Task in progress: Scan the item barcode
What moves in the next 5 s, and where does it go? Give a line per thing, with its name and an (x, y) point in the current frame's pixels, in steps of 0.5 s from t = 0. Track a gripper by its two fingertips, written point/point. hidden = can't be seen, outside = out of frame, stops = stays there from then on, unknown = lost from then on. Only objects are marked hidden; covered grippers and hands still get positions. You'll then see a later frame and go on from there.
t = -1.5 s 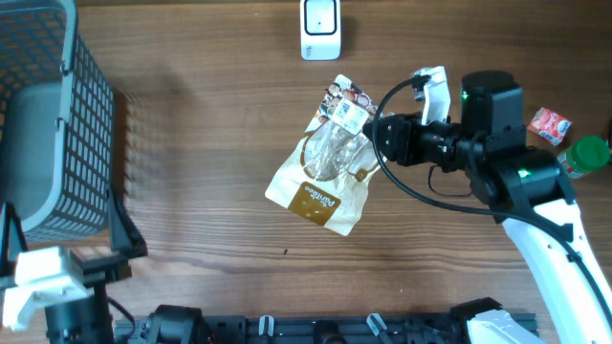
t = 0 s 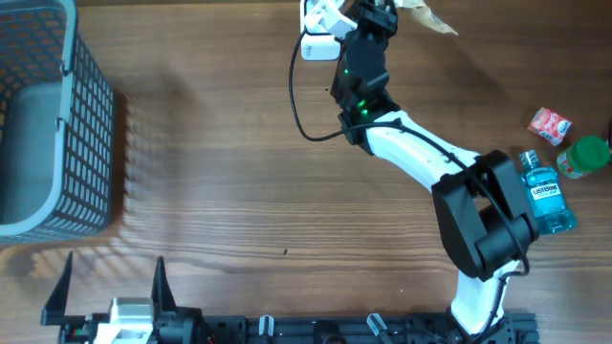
white and brown snack pouch: (409, 6) (382, 16) (355, 26) (350, 28) hidden hidden hidden hidden (535, 97) stops
robot's left gripper: (77, 249)/(157, 254) (91, 254)/(164, 263) (92, 254)/(165, 265) (92, 254)/(165, 265) (92, 255)/(165, 265) (99, 259)/(169, 271) (100, 260)/(169, 273) (101, 261)/(170, 274) outside/(95, 242) outside/(62, 246) outside/(62, 246)
robot's right gripper: outside (340, 21)/(343, 13) (320, 27)/(322, 18) (320, 29)/(322, 20) outside outside outside outside outside outside (527, 186)/outside

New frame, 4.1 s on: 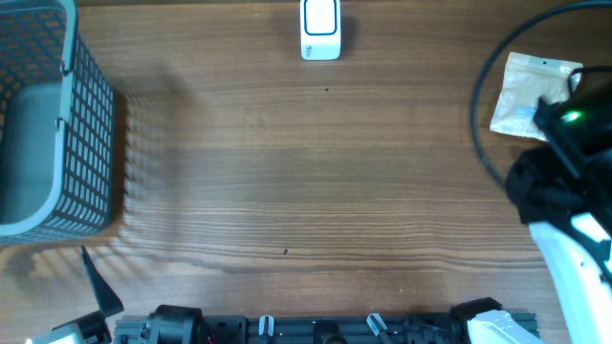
robot's left gripper: outside/(78, 243) outside/(62, 246) outside/(62, 246) (7, 262)/(102, 242) (92, 182)/(165, 178) (155, 175)/(211, 174) (164, 182)/(217, 182) (150, 184)/(203, 180) (155, 183)/(207, 181) stops
robot's right gripper: outside outside (509, 203)/(594, 203) (472, 200)/(548, 186) (437, 168)/(488, 156) (419, 172)/(466, 164) (407, 188)/(447, 190) (403, 201)/(442, 207) (403, 200)/(442, 205) (416, 189)/(457, 193) (446, 172)/(488, 175)

